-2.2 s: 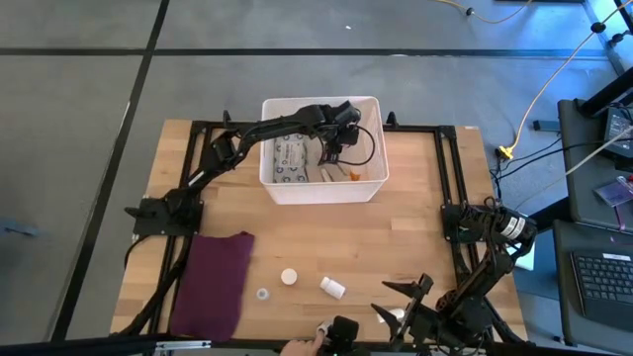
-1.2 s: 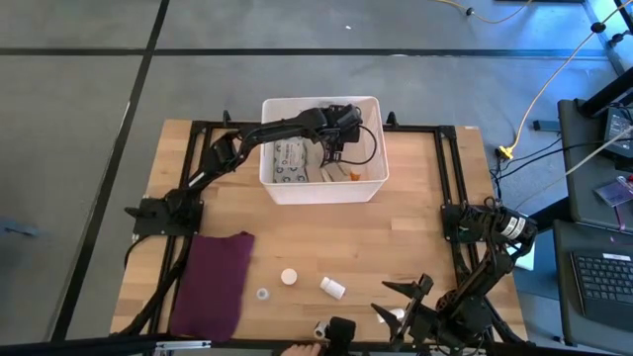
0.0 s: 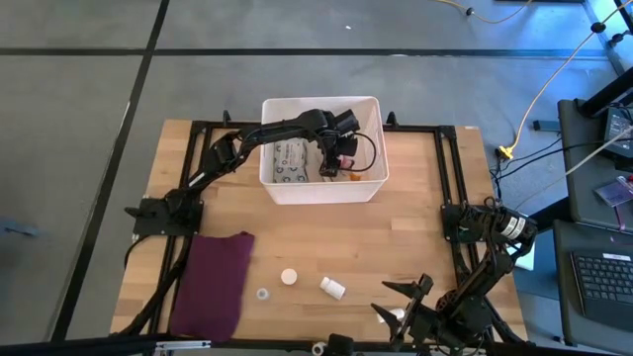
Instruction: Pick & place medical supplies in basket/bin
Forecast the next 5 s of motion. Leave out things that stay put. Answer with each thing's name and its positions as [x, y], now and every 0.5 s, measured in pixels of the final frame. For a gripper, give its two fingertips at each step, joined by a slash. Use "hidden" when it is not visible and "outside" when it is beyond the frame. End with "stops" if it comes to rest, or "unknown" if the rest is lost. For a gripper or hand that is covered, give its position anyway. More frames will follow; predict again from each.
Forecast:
pink bottle with peach cap: [344, 160] [348, 159] [356, 162] stops
robot's left gripper: [341, 155]/[339, 166] [341, 154]/[338, 168] [342, 142]/[339, 159] [336, 103]/[336, 123] [295, 105]/[299, 126] [257, 138]/[261, 158] [255, 151]/[259, 171] stops
robot's right gripper: [372, 304]/[382, 283] [372, 304]/[382, 283] [372, 304]/[382, 283] [372, 303]/[382, 282] [367, 296]/[379, 275] [351, 274]/[365, 255] [346, 263]/[361, 246] [317, 262]/[328, 241] [337, 290]/[338, 270] [378, 330]/[382, 314] [385, 319]/[391, 303]

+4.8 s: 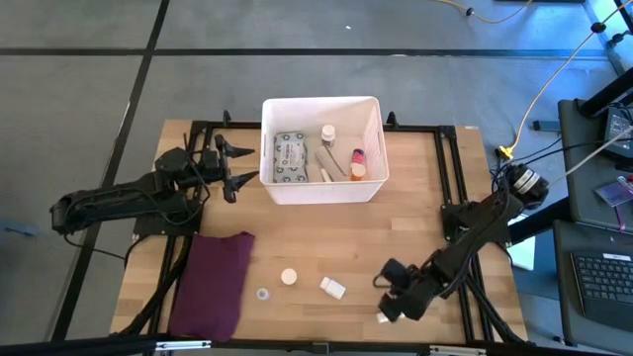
slim white bottle: [391, 315] [391, 315] [391, 315] [390, 315] [389, 315] [388, 311] [388, 308] [359, 258] [319, 181] [317, 155] [326, 163]
robot's right gripper: [379, 306]/[390, 294] [394, 324]/[395, 305] [392, 322]/[392, 303] [389, 323]/[392, 305] [385, 321]/[391, 305] [388, 321]/[391, 302] [390, 313]/[390, 303] [347, 271]/[347, 267] [317, 186]/[319, 182] [321, 150]/[323, 147] [322, 168]/[324, 166]

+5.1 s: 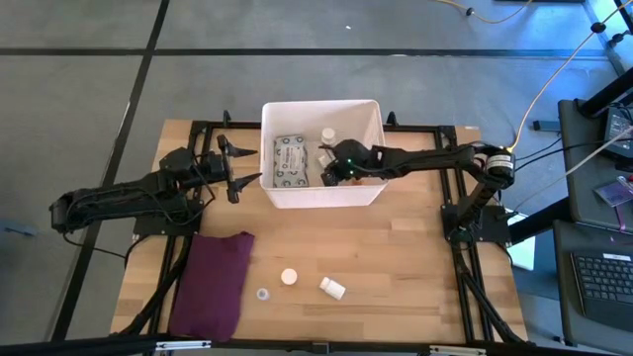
robot's right gripper: [325, 170]/[327, 169] [324, 170]/[326, 168] [324, 172]/[329, 169] [323, 174]/[331, 169] [304, 157]/[308, 147] [311, 228]/[309, 214] [316, 268]/[317, 254] [325, 282]/[330, 272] [322, 279]/[328, 266] [318, 285]/[327, 266] [319, 289]/[325, 269]

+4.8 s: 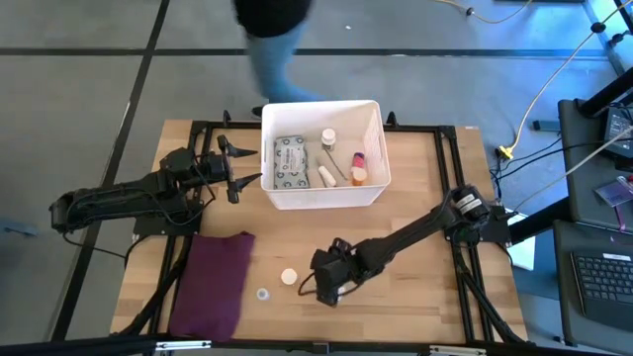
wide white pill bottle: [332, 288] hidden hidden hidden [326, 189] [328, 167] [329, 139] [341, 131] [335, 127] [326, 122] [322, 134]
robot's right gripper: [317, 284]/[324, 264] [322, 293]/[329, 274] [323, 289]/[327, 279] [313, 288]/[315, 275] [319, 220]/[322, 205] [313, 161]/[316, 146] [320, 144]/[325, 132] [331, 133]/[339, 125] [326, 126]/[334, 119] [315, 121]/[323, 113] [312, 132]/[321, 125]

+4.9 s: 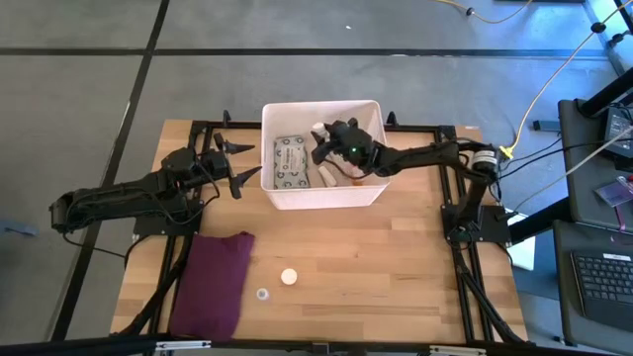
wide white pill bottle: [321, 132] [322, 142] [337, 142] hidden hidden hidden [355, 145] stops
robot's left gripper: [255, 147]/[262, 166] [255, 147]/[262, 166] [255, 147]/[262, 166] [255, 147]/[262, 166] [255, 147]/[262, 166] [255, 147]/[262, 166] [255, 147]/[262, 167] [257, 150]/[262, 168] [277, 184]/[273, 206] [295, 249]/[281, 267] [298, 262]/[285, 279]
robot's right gripper: [312, 131]/[320, 124] [313, 141]/[322, 136] [331, 135]/[341, 132] [333, 138]/[343, 136] [328, 138]/[343, 135] [323, 128]/[340, 121] [343, 196]/[351, 175] [382, 285]/[377, 260] [384, 295]/[377, 270] stops

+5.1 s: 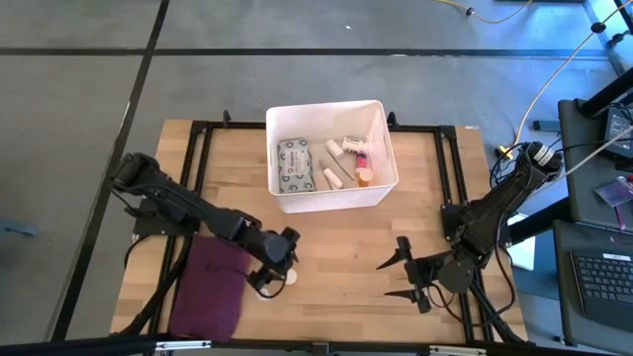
orange pill bottle with white cap: [289, 276] [289, 276] [289, 276] [289, 276] [294, 271] [307, 259] [325, 199] [344, 154] [355, 153] [359, 162] [358, 164]
robot's left gripper: [298, 262]/[286, 279] [297, 269]/[284, 285] [298, 270]/[286, 285] [298, 270]/[286, 285] [297, 271]/[287, 284] [306, 267]/[297, 280] [328, 187]/[327, 204] [342, 141]/[343, 157] [359, 145]/[359, 159] [358, 158]/[358, 170] [357, 160]/[357, 172]

